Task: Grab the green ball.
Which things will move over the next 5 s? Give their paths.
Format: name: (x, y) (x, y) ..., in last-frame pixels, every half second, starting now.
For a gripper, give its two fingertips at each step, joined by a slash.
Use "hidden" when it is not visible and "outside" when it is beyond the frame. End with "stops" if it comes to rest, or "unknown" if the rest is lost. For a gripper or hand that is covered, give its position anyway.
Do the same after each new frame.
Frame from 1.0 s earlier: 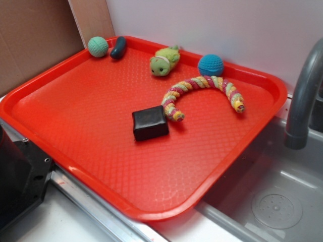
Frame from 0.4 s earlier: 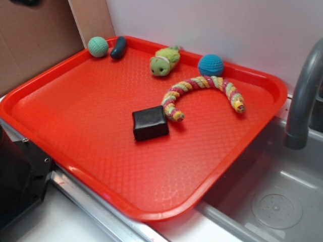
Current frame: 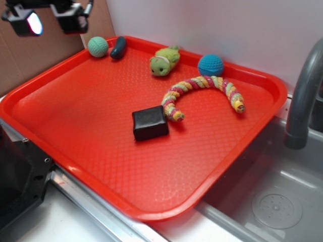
green ball: (98, 47) (98, 47) (98, 47) (98, 47) (99, 47) (101, 46) (103, 46) (105, 46) (106, 46) (98, 53) (74, 18)
dark green toy cucumber: (119, 48) (119, 48) (119, 48) (119, 48) (120, 47) (122, 45) (130, 47) (140, 49) (141, 52) stops
robot's right gripper: (40, 38)/(76, 36) (56, 47)/(90, 38) (65, 44)/(96, 35) (65, 44)/(96, 35) (73, 50)/(102, 40) (80, 53)/(108, 43) (85, 55)/(112, 46) (93, 58)/(114, 52) (96, 58)/(111, 54) (94, 61)/(108, 57) (71, 21)/(87, 17)

